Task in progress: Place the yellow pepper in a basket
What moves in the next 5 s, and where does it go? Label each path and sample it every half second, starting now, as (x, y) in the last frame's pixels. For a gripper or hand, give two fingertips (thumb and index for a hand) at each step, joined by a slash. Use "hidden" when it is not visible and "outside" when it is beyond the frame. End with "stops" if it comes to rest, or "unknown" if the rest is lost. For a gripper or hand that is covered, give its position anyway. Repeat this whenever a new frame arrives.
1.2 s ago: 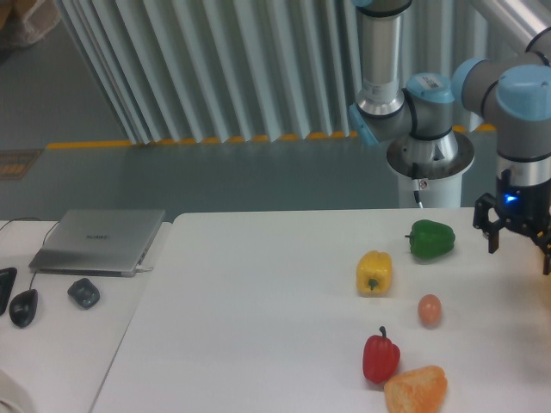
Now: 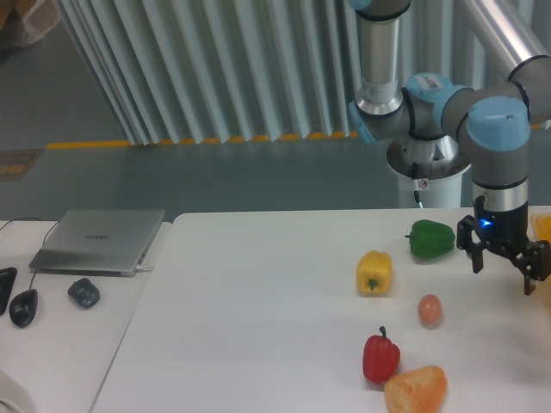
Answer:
yellow bell pepper: (374, 273) (374, 273) (374, 273) (374, 273) (374, 273) (374, 273) (374, 273) (372, 273) (370, 274) (368, 275) (385, 275)
gripper: (531, 291)/(482, 272) (526, 294)/(475, 276) (495, 300)/(443, 288) (414, 293)/(373, 278) (394, 265)/(358, 249) (403, 255)/(368, 239) (396, 267)/(361, 252) (397, 268)/(362, 253) (388, 274)/(353, 260) (382, 277)/(366, 270) (398, 280)/(381, 274)

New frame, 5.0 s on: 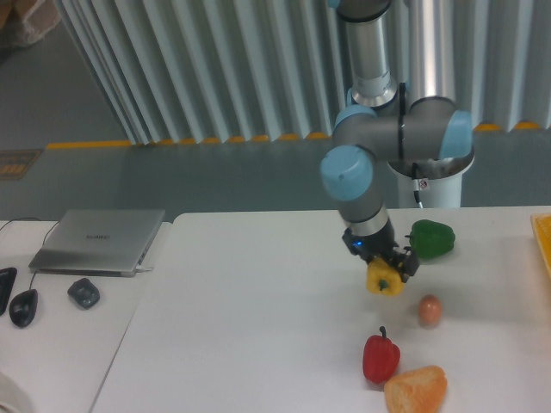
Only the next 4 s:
yellow bell pepper: (385, 275) (432, 266) (492, 258) hidden hidden hidden hidden hidden hidden
person's hand: outside outside outside (0, 297)/(10, 283) (1, 301)/(13, 288) (4, 307)/(16, 295) stops
gripper: (398, 280)/(381, 274) (450, 271)/(431, 263) (504, 266)/(484, 255) outside outside outside outside (534, 268)/(506, 234) (464, 260)/(439, 229)

